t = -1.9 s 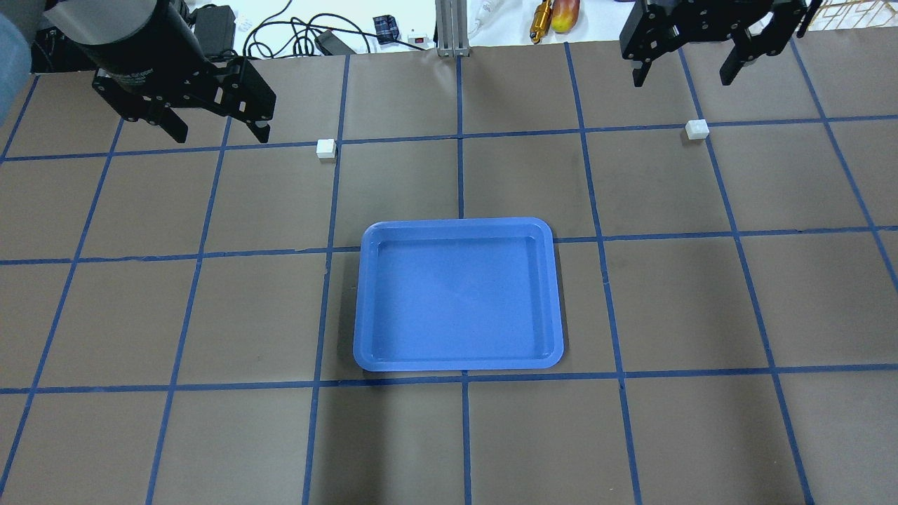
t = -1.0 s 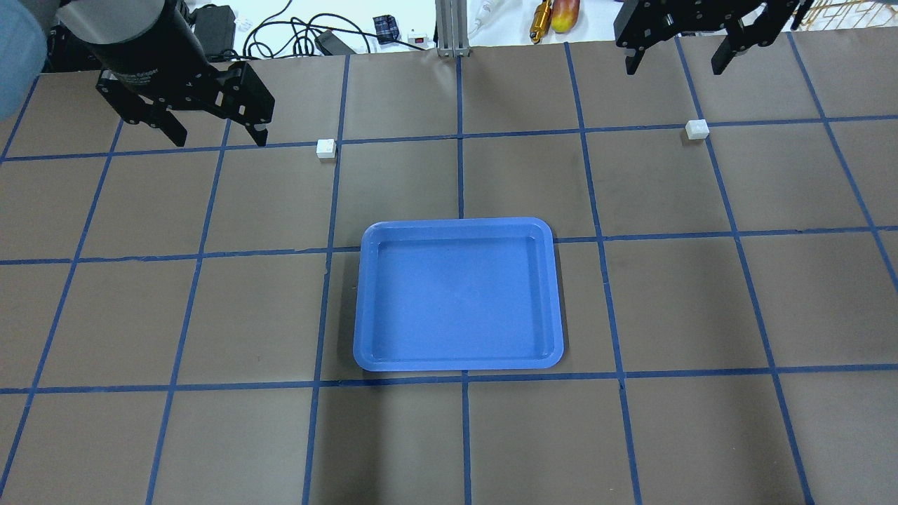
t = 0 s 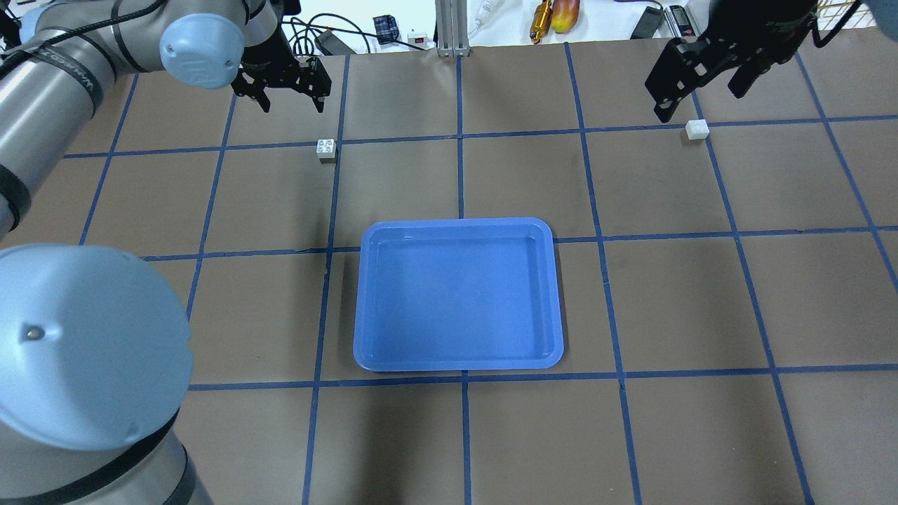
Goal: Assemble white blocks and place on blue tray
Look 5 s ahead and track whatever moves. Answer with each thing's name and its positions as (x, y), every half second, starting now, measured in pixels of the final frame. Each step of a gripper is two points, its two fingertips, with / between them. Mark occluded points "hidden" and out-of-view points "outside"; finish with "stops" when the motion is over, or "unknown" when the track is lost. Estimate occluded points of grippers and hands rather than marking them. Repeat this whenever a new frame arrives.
white block: (326, 149) (326, 149) (326, 149) (330, 149) (334, 150) (342, 156) (392, 207) (442, 256) (451, 283) (449, 292) (449, 292)
robot's left gripper: (271, 110)/(320, 110) (289, 132)/(333, 133) (299, 147)/(337, 146) (308, 152)/(337, 151) (319, 151)/(335, 150) (337, 160)/(355, 159) (388, 214)/(407, 212) (436, 260)/(456, 257) (447, 290)/(466, 288) (443, 294)/(470, 291) (432, 289)/(480, 284)
robot's right gripper: (662, 116)/(731, 94) (737, 121)/(795, 90) (807, 127)/(848, 86) (846, 130)/(866, 86) (838, 136)/(843, 91) (786, 132)/(791, 91) (742, 127)/(745, 90) (731, 136)/(727, 98) (727, 136)/(717, 102) (712, 140)/(699, 108) (707, 140)/(696, 110)

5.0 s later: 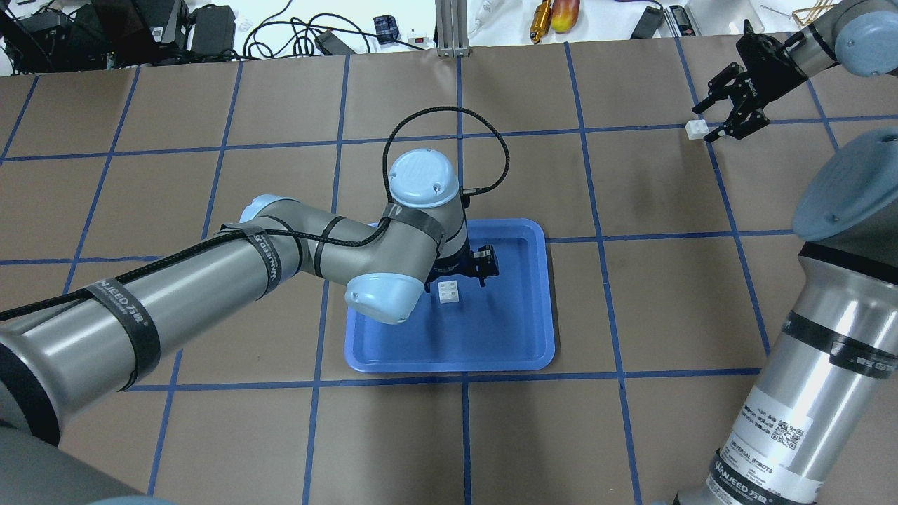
white block: (696, 129) (696, 129) (696, 129) (696, 129) (693, 125) (677, 118) (627, 142) (568, 193) (521, 245) (497, 267) (486, 276)
robot's left gripper: (431, 288)/(480, 282) (411, 271)/(460, 264) (422, 278)/(433, 276) (427, 280)/(427, 280) (431, 283)/(431, 283) (433, 283)/(434, 283) (432, 283)/(432, 283) (426, 290)/(427, 290) stops
robot's right gripper: (707, 139)/(696, 111) (705, 135)/(697, 109) (703, 135)/(696, 109) (701, 138)/(694, 115) (699, 131)/(695, 118) (681, 121)/(675, 109) (633, 141)/(624, 129) (570, 197)/(564, 182) (523, 260)/(519, 243) (494, 275)/(492, 258) (486, 287)/(484, 270)

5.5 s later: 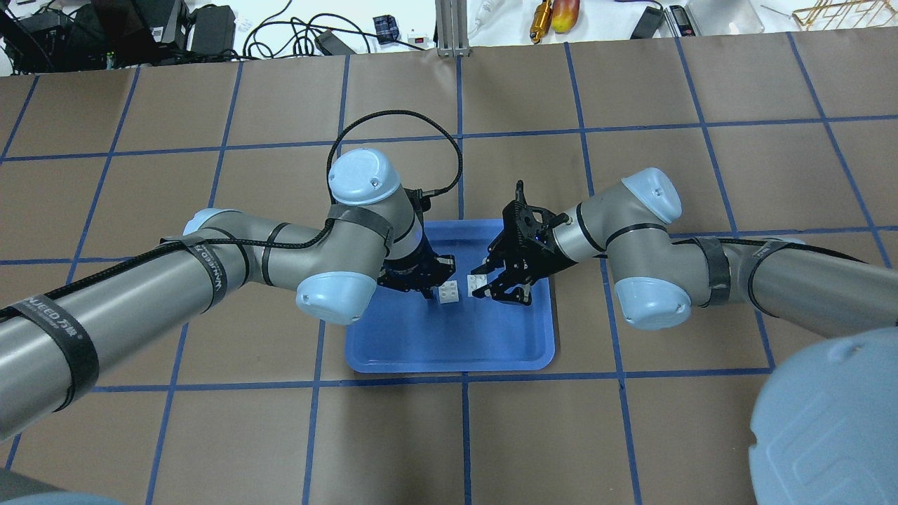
robot's left gripper: (430, 295)/(430, 295) (430, 295)/(430, 295) (430, 296)/(430, 296) (429, 295)/(429, 295) (429, 295)/(430, 295) (428, 292)/(428, 292) (428, 293)/(428, 293) (432, 295)/(432, 295) (437, 296)/(437, 296) (440, 297)/(440, 297) (435, 266)/(435, 266)
robot's right gripper: (476, 293)/(474, 275) (472, 291)/(472, 274) (465, 291)/(465, 274) (465, 292)/(465, 275) (465, 292)/(465, 275) (468, 303)/(468, 267) (471, 298)/(472, 254) (497, 277)/(504, 232) (542, 259)/(555, 213) (564, 192)/(593, 152) (587, 150)/(642, 124)

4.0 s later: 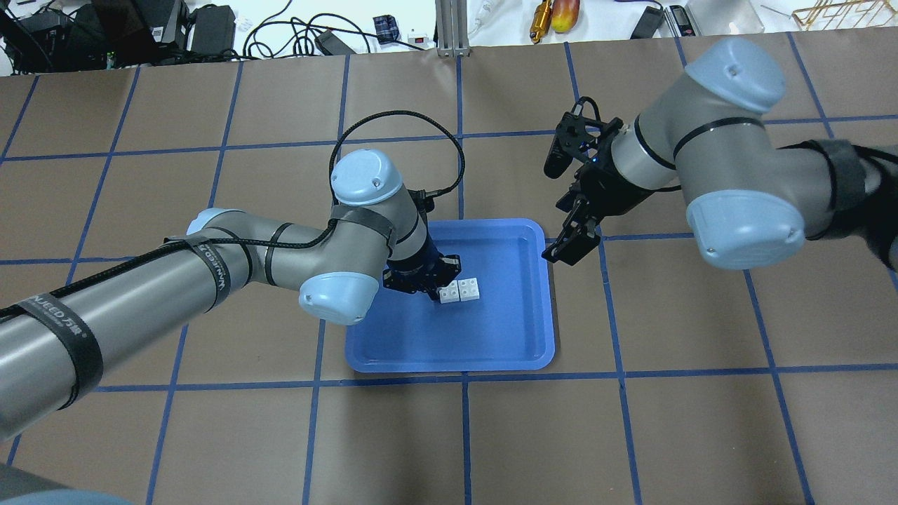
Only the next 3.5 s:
robot's left gripper: (437, 296)/(437, 296) (440, 297)/(440, 297) (434, 262)/(434, 262) (370, 189)/(370, 188) (259, 143)/(266, 143) (192, 137)/(259, 136) (157, 144)/(232, 142) (158, 145)/(233, 144)
robot's right gripper: (545, 256)/(558, 210) (564, 189)/(594, 149) (589, 148)/(646, 123) (615, 134)/(689, 124) (628, 124)/(707, 120) (631, 117)/(709, 114) (630, 114)/(709, 111) (631, 106)/(710, 103)

